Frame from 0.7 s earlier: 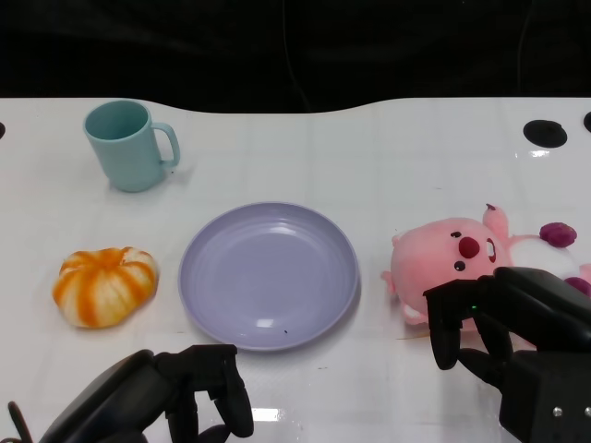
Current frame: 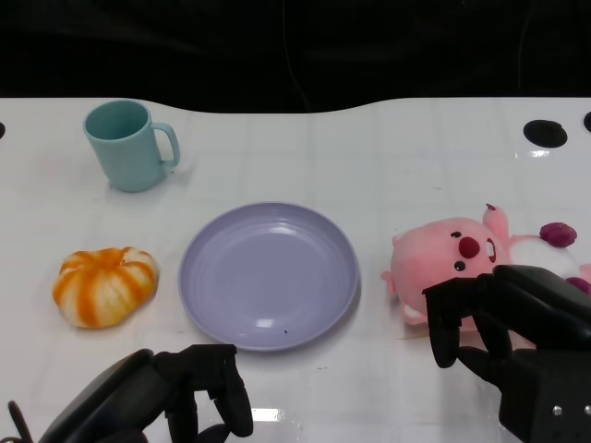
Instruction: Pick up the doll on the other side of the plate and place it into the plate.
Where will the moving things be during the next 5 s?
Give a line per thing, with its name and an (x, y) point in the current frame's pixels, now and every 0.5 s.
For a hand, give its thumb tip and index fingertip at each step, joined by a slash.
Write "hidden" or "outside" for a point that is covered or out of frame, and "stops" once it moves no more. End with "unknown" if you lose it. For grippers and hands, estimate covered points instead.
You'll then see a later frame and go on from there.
pink plush doll: (489, 270) (489, 270) (489, 270) (489, 270) (489, 270) (488, 270) (484, 266) (476, 256) (468, 245) (462, 227) (396, 198)
left robot hand: (226, 428)/(244, 433) (226, 428)/(243, 432) (225, 427)/(243, 432) (225, 428)/(242, 432) (226, 430)/(243, 434) (227, 432)/(244, 436) (228, 433)/(245, 438) (228, 433)/(246, 438) (229, 434)/(247, 438) (230, 434)/(248, 438) (239, 438)/(256, 441)
right robot hand: (458, 352)/(445, 365) (449, 346)/(427, 352) (442, 331)/(412, 300) (441, 306)/(405, 212) (446, 296)/(414, 210) (451, 285)/(423, 209) (450, 277)/(426, 206) (438, 271)/(418, 201) (426, 266)/(411, 196) (418, 249)/(405, 179) (355, 220)/(337, 145)

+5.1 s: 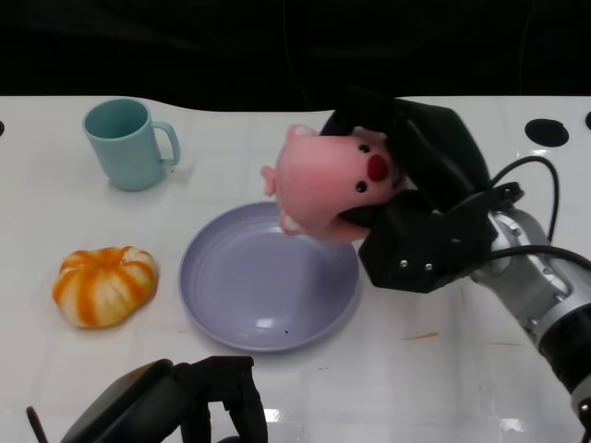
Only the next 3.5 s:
pink plush doll: (380, 192) (317, 203) (287, 230) (274, 251) (269, 260) stops
left robot hand: (241, 439)/(259, 441) (248, 441)/(267, 441) (252, 441)/(272, 441) (254, 441)/(274, 441) (254, 439)/(273, 441) (252, 433)/(270, 440) (248, 429)/(267, 436) (246, 426)/(264, 434)
right robot hand: (340, 215)/(320, 138) (284, 229)/(256, 152) (268, 257)/(222, 175) (273, 255)/(226, 165) (291, 258)/(240, 154) (344, 279)/(295, 195) (410, 310)/(375, 285) (450, 328)/(424, 345)

